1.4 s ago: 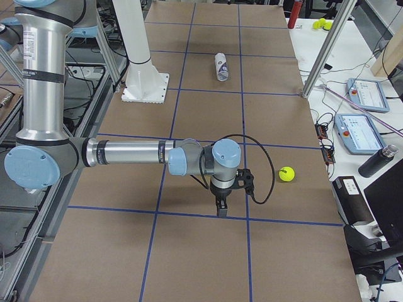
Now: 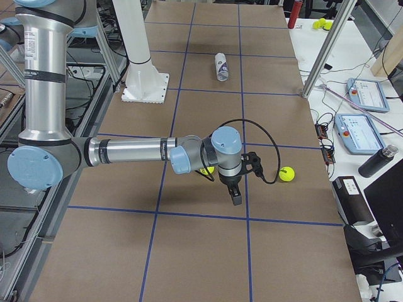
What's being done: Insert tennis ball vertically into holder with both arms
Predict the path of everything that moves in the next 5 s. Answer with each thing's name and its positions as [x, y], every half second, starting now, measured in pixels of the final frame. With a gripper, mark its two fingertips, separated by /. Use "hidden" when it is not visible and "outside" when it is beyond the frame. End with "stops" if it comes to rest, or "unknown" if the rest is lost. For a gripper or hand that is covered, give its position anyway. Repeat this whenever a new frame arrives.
robot's left gripper: outside/[238, 3] outside/[245, 2] [259, 11]/[249, 15] [262, 25]/[252, 28] [253, 44]/[240, 44] [243, 55]/[230, 54] [241, 58]/[228, 57] [238, 56]/[224, 56] [235, 60]/[222, 60] [236, 63]/[222, 63] [235, 64]/[222, 64]

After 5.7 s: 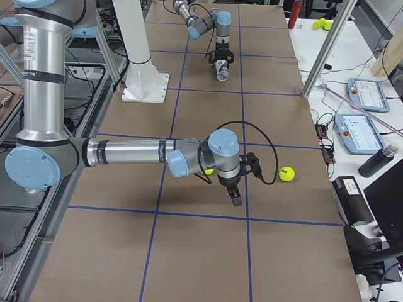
robot's left gripper: [227, 69]/[214, 70] [227, 71]/[214, 72] [227, 72]/[214, 72] [228, 75]/[215, 75] [230, 78]/[217, 78] [230, 78]/[217, 78] [229, 78]/[218, 78] [230, 73]/[218, 73] [231, 70]/[219, 71] [232, 71]/[220, 71] [235, 66]/[222, 65]

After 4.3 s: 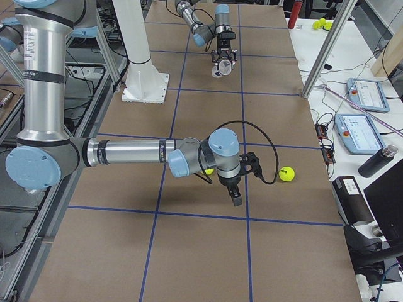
clear tennis ball can: [222, 69] [225, 69] [228, 70] [229, 71] [227, 74] [225, 77] stops
robot's left gripper: [232, 71]/[219, 71] [233, 67]/[221, 67] [237, 62]/[224, 61] [242, 59]/[229, 61] [237, 65]/[224, 67] [233, 67]/[220, 69] stops

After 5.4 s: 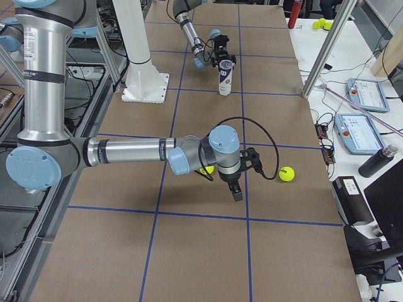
yellow tennis ball: [207, 167] [207, 167] [207, 167] [207, 167] [208, 165] [212, 159] [215, 152] [220, 123] [225, 90] [230, 57] [229, 51]
robot's right gripper: [229, 178]/[237, 197] [229, 171]/[236, 191] [218, 160]/[220, 179] [212, 154]/[212, 170] [208, 156]/[208, 172] [208, 159]/[208, 173] [214, 150]/[214, 160] [234, 109]/[234, 119] [239, 63]/[236, 72] [234, 48]/[230, 56] [232, 48]/[227, 55]

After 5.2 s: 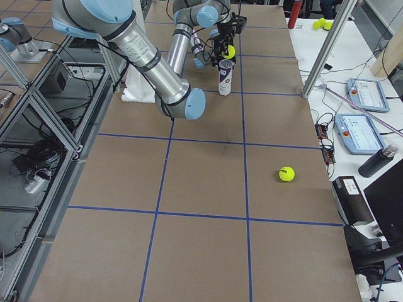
yellow tennis ball: [229, 52] [227, 58] [226, 65] [225, 72] [225, 80] [225, 89] stops
robot's right gripper: [231, 48]/[227, 56] [232, 45]/[226, 56] [232, 45]/[226, 56] [233, 47]/[227, 58] [238, 48]/[234, 60] [248, 75]/[248, 87] [268, 119]/[273, 134] [284, 153]/[290, 169] [287, 160]/[293, 176] [286, 160]/[291, 176] [285, 165]/[290, 180]

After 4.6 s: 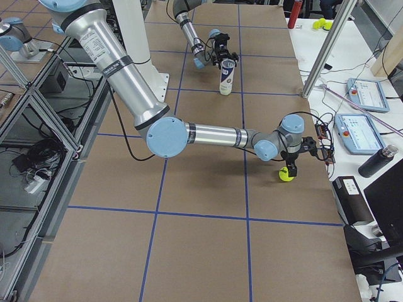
yellow tennis ball: [286, 174] [286, 175] [286, 174] [283, 148] [279, 121] [265, 92] [241, 60] [233, 62] [229, 70] [226, 76] [226, 81]
robot's right gripper: [285, 161]/[290, 176] [285, 166]/[290, 181] [284, 168]/[289, 181] [288, 162]/[292, 172] [285, 123]/[287, 134] [262, 81]/[261, 92] [241, 55]/[237, 64] [231, 48]/[227, 56] stops

